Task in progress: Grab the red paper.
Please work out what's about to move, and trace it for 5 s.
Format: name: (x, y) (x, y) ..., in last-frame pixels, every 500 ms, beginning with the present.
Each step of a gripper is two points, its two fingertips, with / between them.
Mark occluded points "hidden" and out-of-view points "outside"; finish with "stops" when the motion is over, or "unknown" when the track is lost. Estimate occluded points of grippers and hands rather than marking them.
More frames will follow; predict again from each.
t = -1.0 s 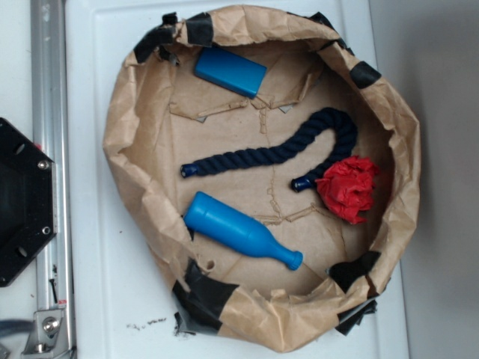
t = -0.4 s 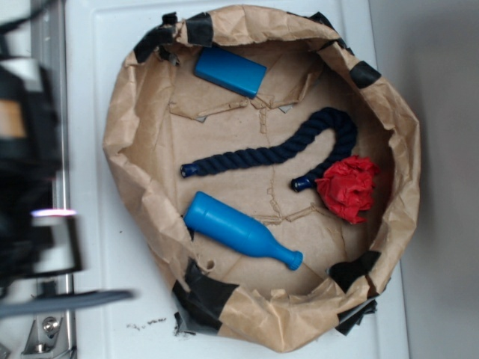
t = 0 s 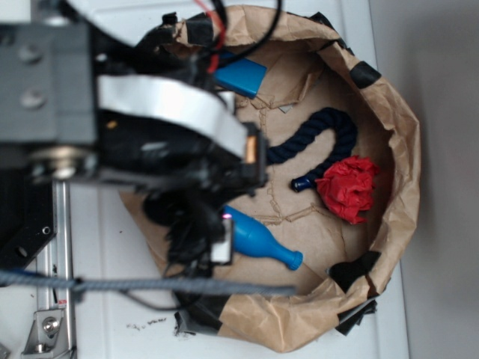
crumpled red paper: (347, 189) (349, 189) (358, 189) hidden (341, 154) (344, 176) (346, 188) (346, 188) (346, 188) (356, 189) (368, 190)
black robot gripper: (201, 116)/(198, 202) (296, 121)/(284, 195) (335, 165)/(318, 230) (341, 171)/(332, 217) (335, 132)/(323, 171) (320, 103)/(293, 144) (313, 86)/(277, 135) (320, 93)/(291, 159) (332, 108)/(317, 187) (341, 141)/(329, 209) (352, 153)/(338, 214)

